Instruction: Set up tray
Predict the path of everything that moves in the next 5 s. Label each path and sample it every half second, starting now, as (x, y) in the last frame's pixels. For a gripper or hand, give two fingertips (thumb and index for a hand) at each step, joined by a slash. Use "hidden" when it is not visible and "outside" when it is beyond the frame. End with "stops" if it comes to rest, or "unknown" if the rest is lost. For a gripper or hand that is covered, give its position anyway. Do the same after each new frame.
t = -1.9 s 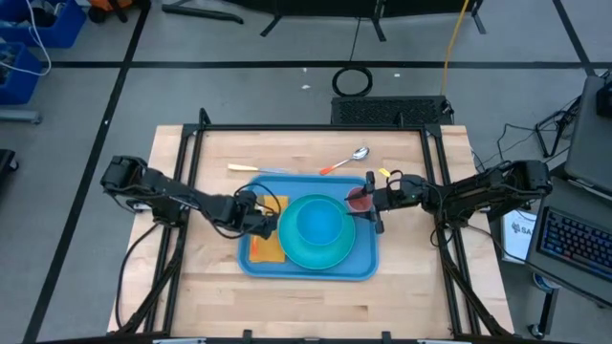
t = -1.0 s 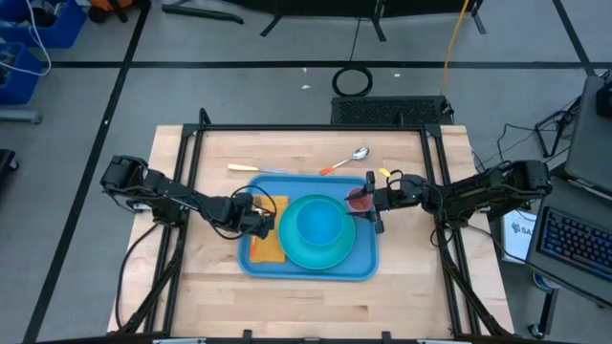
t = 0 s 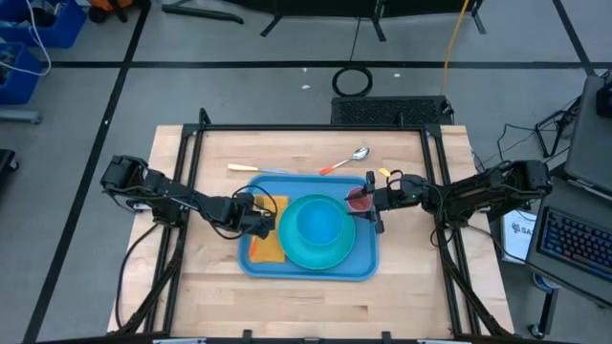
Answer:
robot's left gripper: (257, 219)/(259, 219) (256, 219)/(264, 220) (256, 220)/(265, 221) (255, 218)/(264, 218) (253, 204)/(262, 207) (242, 173)/(250, 179) (236, 158)/(243, 165) (241, 146)/(248, 152) (244, 140)/(251, 146) (245, 140)/(250, 149) (268, 135)/(274, 142)
robot's right gripper: (346, 213)/(344, 200) (346, 213)/(344, 200) (346, 213)/(344, 200) (346, 215)/(344, 203) (346, 215)/(344, 203) (346, 215)/(344, 203) (346, 214)/(344, 201) (347, 207)/(345, 194) (349, 185)/(350, 172) (349, 174)/(351, 162) (349, 175)/(351, 162)

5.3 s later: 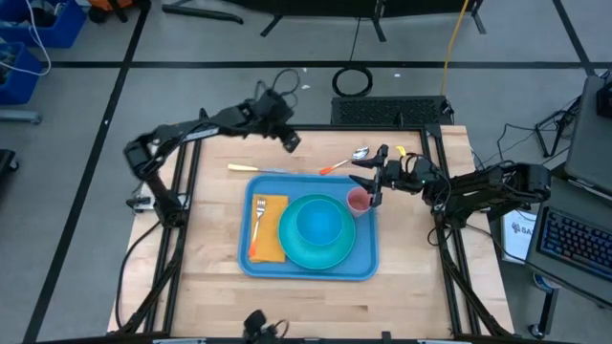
robot's left gripper: (290, 127)/(296, 133) (309, 135)/(314, 141) (323, 144)/(328, 150) (325, 152)/(329, 158) (319, 131)/(323, 138) (306, 125)/(311, 132) (299, 135)/(303, 143) (296, 153)/(300, 161) (293, 166)/(296, 174) (294, 176)/(297, 184) (295, 176)/(297, 184)
robot's right gripper: (349, 175)/(351, 162) (349, 175)/(351, 163) (349, 175)/(351, 163) (349, 175)/(351, 163) (345, 179)/(346, 167) (341, 165)/(343, 153) (342, 157)/(343, 145) (344, 161)/(343, 150) (348, 168)/(347, 159) stops

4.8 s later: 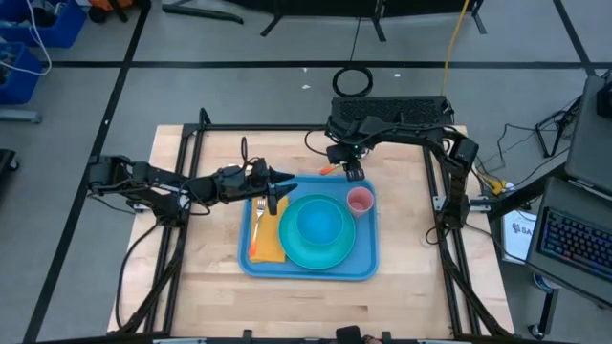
orange-handled spoon: (345, 161) (345, 161) (345, 161) (345, 161) (345, 160) (344, 159) (342, 157) (333, 153) (322, 150) (314, 156) (310, 158)
human hand: outside (367, 342)/(372, 336) (367, 342)/(370, 334) (366, 341)/(369, 333) (366, 340)/(367, 331) (363, 340)/(365, 331) (360, 340)/(362, 331) (347, 342)/(351, 336) outside outside outside
robot's right gripper: (345, 168)/(343, 160) (344, 167)/(343, 159) (345, 170)/(344, 162) (346, 167)/(345, 159) (345, 167)/(344, 162) (344, 164)/(344, 164) (341, 159)/(341, 159) (333, 150)/(333, 150) (320, 149)/(320, 149) (315, 154)/(315, 154) (309, 157)/(309, 157)

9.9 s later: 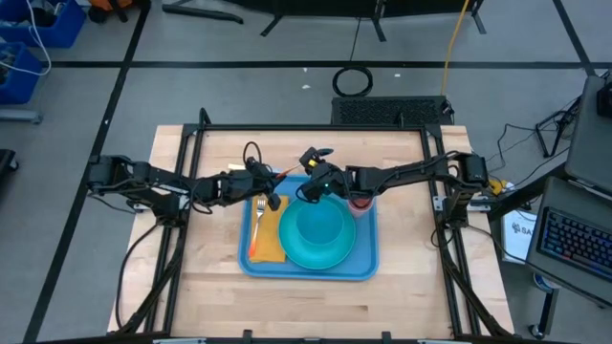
orange-handled spoon: (305, 163) (306, 164) (302, 159) (297, 154) (294, 154) (292, 155) (288, 159) (274, 175) (257, 189) (260, 203) (262, 211)
robot's left gripper: (287, 176)/(287, 176) (287, 175)/(287, 176) (285, 173)/(285, 173) (281, 168)/(281, 169) (279, 164)/(279, 164) (279, 168)/(279, 168) (280, 180)/(280, 180) (267, 199)/(267, 199) (253, 215)/(253, 215) (257, 228)/(257, 228) (257, 235)/(257, 235)
robot's right gripper: (304, 161)/(303, 160) (304, 158)/(303, 157) (303, 154)/(301, 149) (308, 149)/(305, 140) (314, 145)/(314, 135) (327, 138)/(331, 128) (342, 147)/(349, 138) (327, 172)/(333, 161) (319, 182)/(321, 170) (301, 192)/(301, 180) (282, 197)/(282, 185)

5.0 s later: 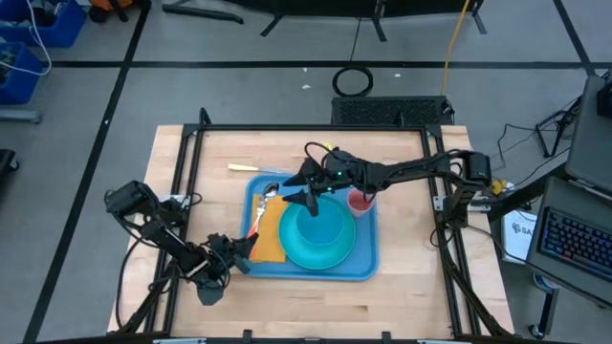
orange-handled spoon: (262, 211) (262, 211) (263, 211) (263, 211) (264, 212) (265, 212) (266, 213) (270, 214) (271, 213) (274, 213) (269, 224)
robot's left gripper: (257, 235)/(257, 235) (257, 234)/(257, 235) (257, 234)/(258, 234) (257, 234)/(258, 234) (257, 233)/(258, 234) (258, 233)/(258, 233) (258, 233)/(259, 234) (262, 239)/(263, 241) (260, 257)/(261, 259) (246, 262)/(247, 265) (242, 249)/(243, 252)
robot's right gripper: (282, 197)/(282, 185) (279, 193)/(279, 180) (276, 191)/(277, 178) (277, 189)/(278, 178) (277, 187)/(278, 180) (278, 185)/(278, 183) (279, 184)/(279, 184) (281, 181)/(281, 181) (278, 181)/(278, 181) (282, 181)/(282, 181) (273, 190)/(273, 190)

